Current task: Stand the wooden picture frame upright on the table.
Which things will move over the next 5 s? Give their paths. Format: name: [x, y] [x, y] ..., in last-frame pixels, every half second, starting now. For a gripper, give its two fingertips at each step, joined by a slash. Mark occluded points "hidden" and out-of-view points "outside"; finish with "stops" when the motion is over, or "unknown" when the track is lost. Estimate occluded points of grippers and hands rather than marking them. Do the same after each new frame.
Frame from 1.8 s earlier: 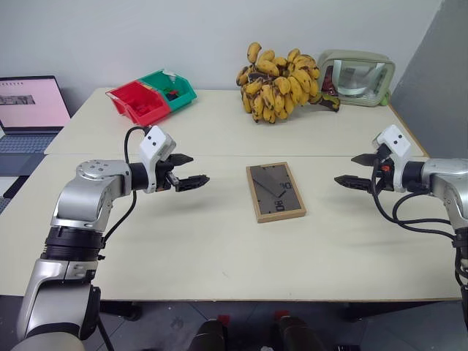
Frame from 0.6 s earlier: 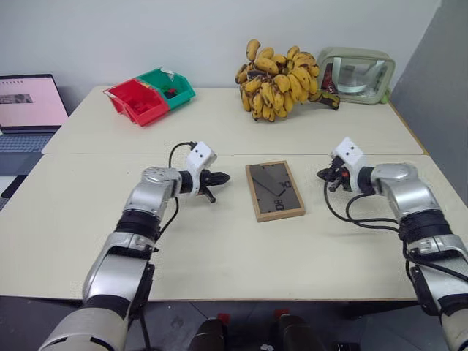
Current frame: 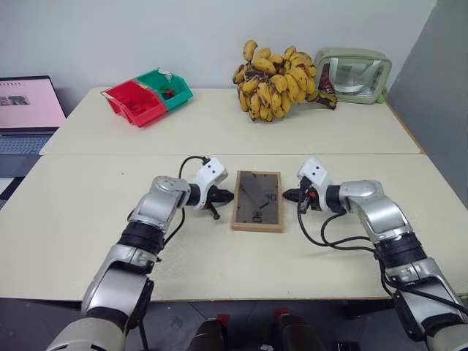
wooden picture frame: [258, 201] [257, 203] [256, 203] [253, 206] [248, 209] [246, 210] [248, 210] [243, 210] [242, 207] [250, 195] [249, 140]
left gripper: [235, 197]/[232, 194] [214, 221]/[211, 218] [228, 204]/[225, 201] [228, 207]/[226, 204] [222, 215]/[218, 214] [217, 215]/[212, 218] [223, 220]/[216, 229] [236, 221]/[231, 230] [245, 221]/[240, 227] [253, 211]/[246, 216] [247, 167]/[243, 173]
right gripper: [282, 195]/[286, 192] [269, 205]/[273, 203] [280, 196]/[284, 194] [277, 196]/[281, 194] [272, 199]/[276, 197] [279, 198]/[283, 196] [276, 203]/[280, 201] [266, 211]/[270, 209] [264, 213]/[268, 211] [295, 196]/[299, 194] [281, 138]/[287, 131]

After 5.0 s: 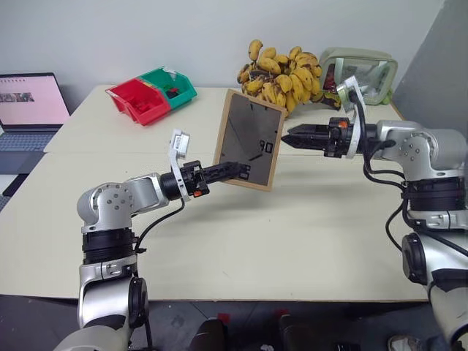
wooden picture frame: [249, 140] [244, 135] [250, 144] [250, 154] [250, 166] [255, 167] [256, 166] [246, 159] [231, 147] [223, 140] [226, 157]
left gripper: [247, 167]/[243, 173] [244, 162]/[240, 167] [247, 171]/[242, 176] [244, 178]/[239, 184] [242, 185]/[237, 191] [247, 186]/[242, 192] [247, 186]/[242, 193] [230, 181]/[218, 181] [200, 171]/[177, 160] [200, 191]/[174, 172] [204, 201]/[178, 181]
right gripper: [281, 138]/[287, 131] [246, 128]/[258, 114] [256, 139]/[263, 125] [284, 139]/[282, 145] [299, 136]/[289, 169] [278, 142]/[273, 165] [274, 146]/[274, 159] [264, 154]/[266, 155] [250, 162]/[253, 149] [237, 168]/[244, 156] [239, 187]/[247, 175]

